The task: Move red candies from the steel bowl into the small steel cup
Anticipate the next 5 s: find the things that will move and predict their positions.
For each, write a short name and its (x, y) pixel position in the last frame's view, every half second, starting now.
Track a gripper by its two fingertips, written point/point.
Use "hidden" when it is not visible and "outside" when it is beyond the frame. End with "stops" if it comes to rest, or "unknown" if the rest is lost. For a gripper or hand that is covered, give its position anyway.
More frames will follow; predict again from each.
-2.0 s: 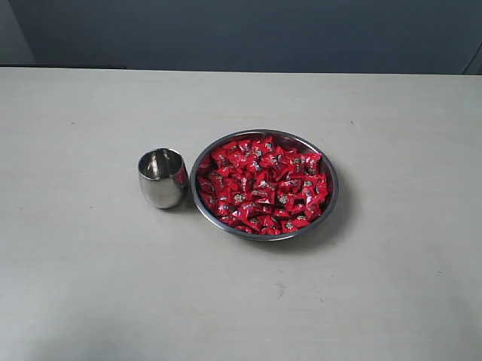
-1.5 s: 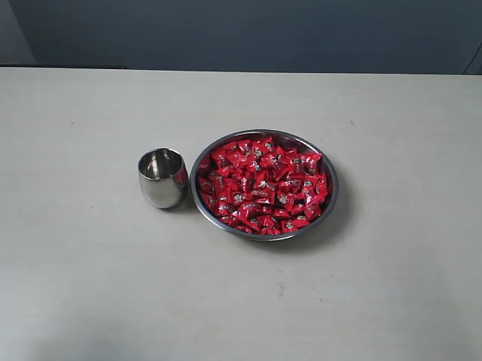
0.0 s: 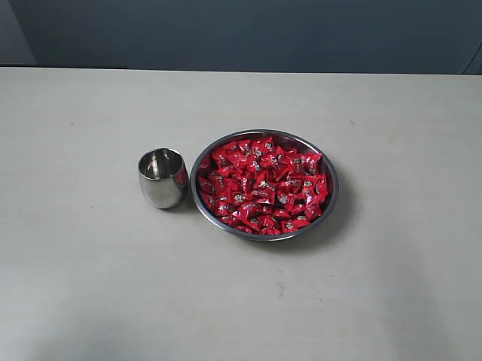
red wrapped candy: (245, 183) (245, 183) (245, 183) (243, 181) (238, 165) (230, 140) hidden hidden hidden hidden hidden
robot's right gripper: outside (306, 140)/(321, 135) (229, 178)/(244, 172) (232, 186)/(246, 179) (242, 187)/(244, 186) (236, 152)/(237, 151) (169, 132)/(169, 132) (146, 161)/(159, 157) (223, 162)/(240, 152) (218, 197)/(236, 189) (226, 204)/(228, 203)

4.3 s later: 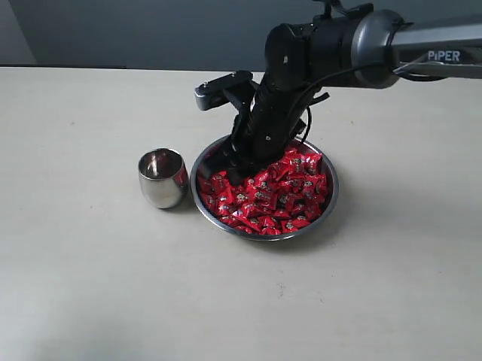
red wrapped candy: (262, 196) (263, 196) (264, 196) (265, 196) (262, 198) (256, 199) (250, 197) (251, 193) (234, 177) (191, 152) (175, 166)
robot's right gripper: (225, 185)/(243, 176) (217, 204)/(234, 196) (234, 201)/(234, 201) (241, 185)/(241, 185) (243, 200)/(264, 186) (253, 204)/(261, 198) (261, 200)/(261, 200) (261, 203)/(267, 198) (262, 175)/(263, 174) (181, 144)/(182, 143) (156, 152)/(158, 152)

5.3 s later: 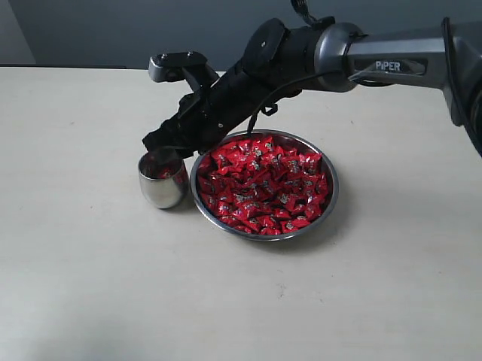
red wrapped candy: (284, 187) (284, 187) (275, 186) (261, 177) (222, 150) (157, 160) (166, 174) stops
robot's right gripper: (151, 161)/(170, 154) (228, 143)/(242, 137) (256, 198)/(277, 186) (261, 187)/(270, 182) (201, 149)/(211, 145) (151, 158)/(162, 152) (185, 144)/(206, 130) (252, 170)/(273, 157) (258, 170)/(279, 162) (260, 151)/(271, 147) (161, 151)/(172, 145)

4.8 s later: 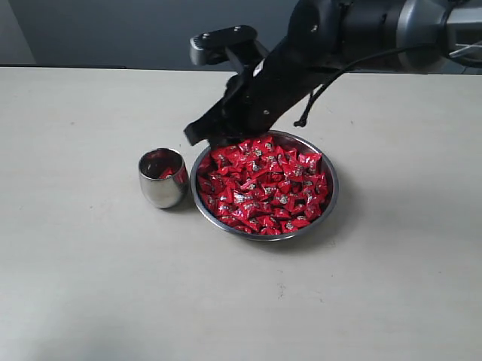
robot's right gripper: (209, 145)/(219, 141) (148, 156)/(159, 151) (153, 162)/(174, 150) (154, 151)/(175, 138) (197, 163)/(218, 148) (258, 174)/(279, 160) (254, 180)/(277, 171) (241, 172)/(262, 165) (244, 176)/(265, 169) (253, 172)/(255, 171) (253, 148)/(254, 147)

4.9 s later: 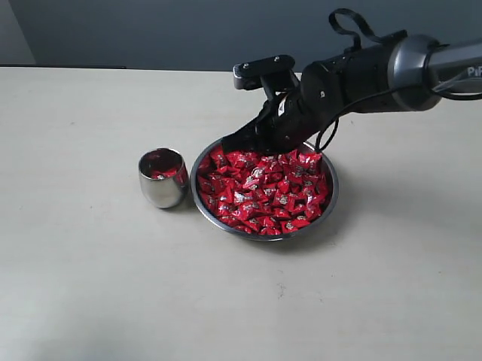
red wrapped candy: (240, 161) (240, 161) (240, 161) (240, 161) hidden hidden hidden hidden hidden hidden (153, 174)
robot's right gripper: (254, 150)/(255, 150) (187, 144)/(188, 144) (157, 160)/(158, 159) (175, 144)/(198, 130) (241, 162)/(261, 152) (230, 165)/(249, 156) (240, 165)/(245, 163) (247, 143)/(247, 143) (159, 130)/(159, 130) (148, 163)/(169, 149) (242, 148)/(260, 139)

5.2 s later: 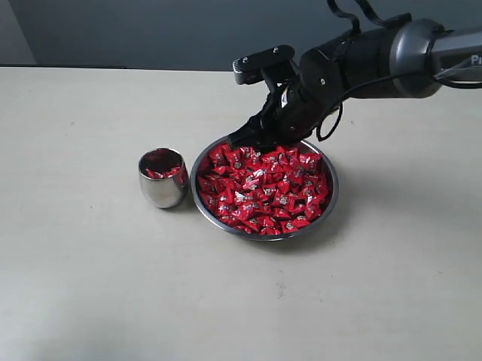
robot's right gripper: (250, 149)/(272, 141) (240, 161)/(262, 155) (242, 163)/(254, 160) (248, 145)/(248, 144) (237, 162)/(261, 157) (251, 156)/(252, 156) (251, 138)/(259, 137) (248, 158)/(251, 157) (251, 136)/(254, 135) (249, 174)/(258, 172) (256, 172)/(258, 171)

